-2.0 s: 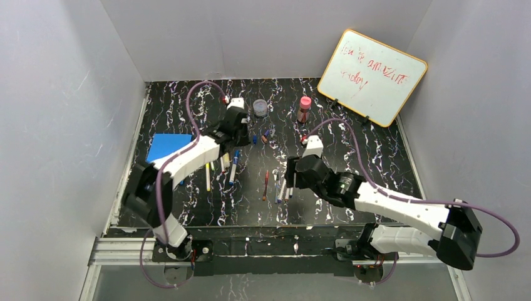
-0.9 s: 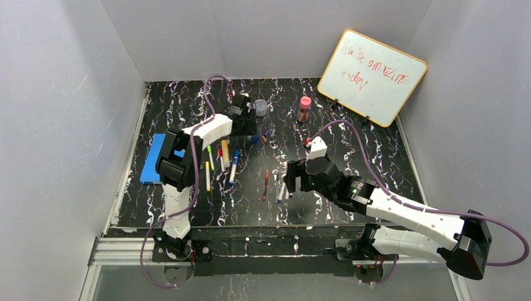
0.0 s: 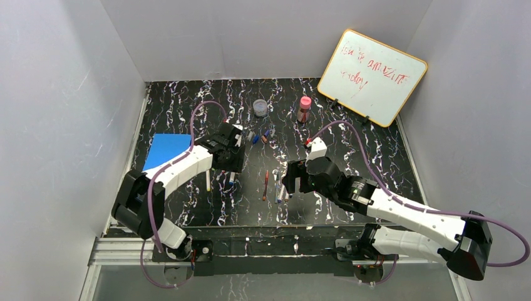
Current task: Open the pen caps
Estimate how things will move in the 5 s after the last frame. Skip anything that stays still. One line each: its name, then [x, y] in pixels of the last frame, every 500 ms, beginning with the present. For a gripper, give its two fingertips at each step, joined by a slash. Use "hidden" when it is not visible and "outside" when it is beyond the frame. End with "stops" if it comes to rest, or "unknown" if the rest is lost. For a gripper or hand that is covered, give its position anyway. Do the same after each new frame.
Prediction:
blue and white marker: [234, 169] [234, 169] [234, 169] [235, 151] [239, 148] [244, 147] [249, 146] [255, 150] [268, 160] [267, 165] [267, 167]
blue marker cap: hidden hidden hidden [237, 133] [241, 130] [245, 126] [250, 122] [254, 126] [263, 137] [262, 144] [262, 147]
robot's left gripper: [227, 169]/[237, 171] [227, 176]/[235, 178] [232, 176]/[234, 177] [232, 161]/[234, 161] [248, 153]/[249, 153] [252, 154]/[253, 154] [250, 155]/[251, 156] [239, 149]/[251, 156] [256, 134]/[264, 137] [262, 136]/[266, 138] [264, 137]/[265, 138]
robot's right gripper: [283, 179]/[304, 175] [283, 180]/[303, 176] [283, 179]/[303, 175] [281, 177]/[300, 173] [266, 158]/[279, 154] [252, 153]/[264, 150] [242, 142]/[249, 141] [256, 151]/[257, 150] [261, 162]/[263, 160] stops

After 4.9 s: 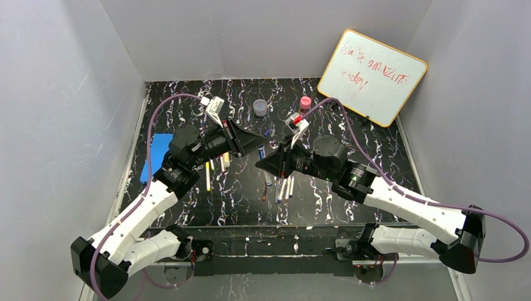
blue and white marker: [265, 165] [274, 172] [293, 173] [303, 179] [301, 183] stops
robot's left gripper: [265, 138]/[266, 139] [267, 141]/[268, 142] [250, 122]/[251, 122] [236, 165]/[238, 165] [237, 170]/[239, 171] [237, 170]/[239, 171] [240, 162]/[242, 162] [248, 149]/[250, 149] [248, 148]/[254, 148] [230, 134]/[247, 133] [218, 142]/[234, 141]
robot's right gripper: [258, 163]/[260, 161] [267, 168]/[269, 167] [293, 168]/[296, 168] [304, 178]/[307, 178] [298, 180]/[301, 180] [296, 182]/[304, 184] [301, 174]/[311, 177] [306, 167]/[327, 172] [305, 167]/[326, 171] [302, 168]/[322, 170] [301, 169]/[320, 171]

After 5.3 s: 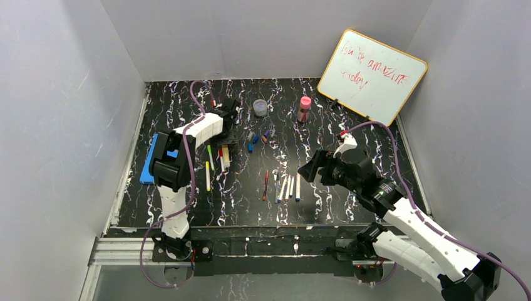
pale yellow highlighter: [226, 155] [226, 155] [229, 146] [242, 154] [248, 163] [250, 164] [257, 169] [265, 176] [265, 175] [266, 176] [274, 179]
orange highlighter cap: hidden hidden hidden hidden hidden hidden [248, 152] hidden [262, 157] [262, 158] [256, 146]
robot's left gripper: [218, 147]/[229, 146] [224, 147]/[227, 146] [224, 128]/[228, 127] [243, 149]/[247, 148] [244, 148]/[248, 147] [241, 150]/[246, 148] [253, 148]/[265, 150] [269, 155]/[272, 157] [268, 157]/[269, 158] [267, 157]/[268, 158] [264, 142]/[265, 142]
robot's right gripper: [300, 169]/[319, 171] [300, 169]/[318, 171] [295, 169]/[313, 170] [264, 162]/[278, 161] [243, 161]/[254, 159] [243, 162]/[243, 162] [258, 173]/[259, 172] [259, 173]/[259, 172] [261, 172]/[261, 171] [262, 174]/[262, 173] [275, 177]/[276, 176]

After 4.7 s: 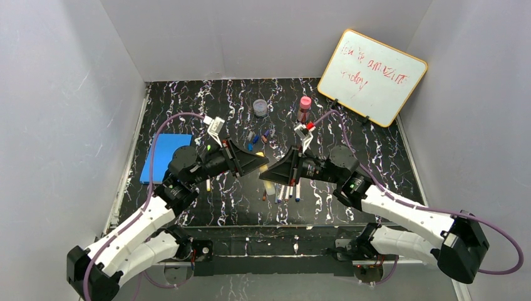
pale yellow highlighter: [266, 176] [280, 181] [303, 177] [310, 180] stops
orange highlighter cap: [261, 159] [251, 137] [240, 140] hidden hidden hidden hidden [238, 142] [240, 141] stops
robot's left gripper: [265, 156]/[266, 157] [257, 132]/[259, 132] [241, 131]/[245, 132] [231, 167]/[234, 167] [231, 167]/[234, 168] [231, 168]/[235, 168] [231, 159]/[234, 159] [235, 143]/[238, 142] [238, 139]/[243, 139] [225, 137]/[238, 135] [204, 165]/[216, 163]
robot's right gripper: [262, 174]/[262, 173] [277, 178]/[278, 177] [301, 166]/[303, 166] [309, 180]/[312, 181] [305, 179]/[309, 180] [304, 180]/[312, 181] [308, 176]/[317, 178] [307, 174]/[316, 175] stops

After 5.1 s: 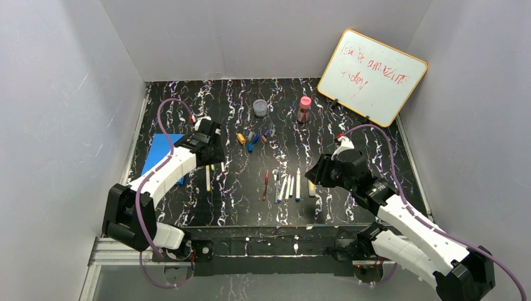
white marker with red cap: [222, 160] [222, 160] [222, 160] [223, 157] [227, 145] [251, 151] [252, 150] [252, 152] [255, 155] stops
robot's left gripper: [205, 162]/[217, 160] [212, 157]/[223, 156] [216, 158]/[224, 156] [219, 156]/[222, 156] [216, 146]/[217, 145] [237, 142]/[238, 141] [250, 140]/[250, 140] [251, 140]/[251, 139] [249, 140]/[254, 140] [258, 142]/[259, 142] [258, 142]/[259, 142]
robot's right gripper: [306, 174]/[315, 175] [305, 174]/[313, 175] [304, 175]/[312, 176] [303, 171]/[311, 173] [304, 173]/[313, 173] [283, 163]/[290, 161] [261, 158]/[266, 157] [249, 155]/[251, 155] [253, 160]/[254, 160] [255, 164]/[255, 164] [254, 160]/[256, 158]

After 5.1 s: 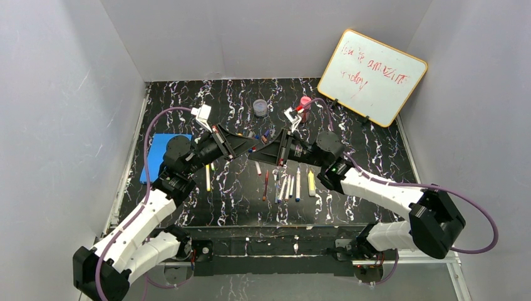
white marker with red cap: [256, 156] [269, 165] [277, 163] [281, 162] [283, 160] [283, 162] [280, 166] [271, 149] [264, 143] stops
robot's left gripper: [257, 141]/[258, 141] [263, 147]/[263, 147] [266, 144]/[267, 144] [268, 143]/[268, 143] [269, 141]/[270, 141] [250, 117]/[250, 117] [241, 109]/[247, 104] [258, 133]/[262, 133] [258, 132]/[259, 131] [260, 132]/[261, 132] [262, 133]/[262, 133]
robot's right gripper: [250, 155]/[250, 155] [264, 163]/[264, 163] [271, 159]/[272, 159] [276, 157]/[276, 157] [278, 156]/[278, 155] [281, 163]/[281, 163] [275, 159]/[275, 159] [264, 141]/[264, 141] [262, 139]/[262, 139] [261, 140]/[261, 140] [259, 151]/[262, 149]

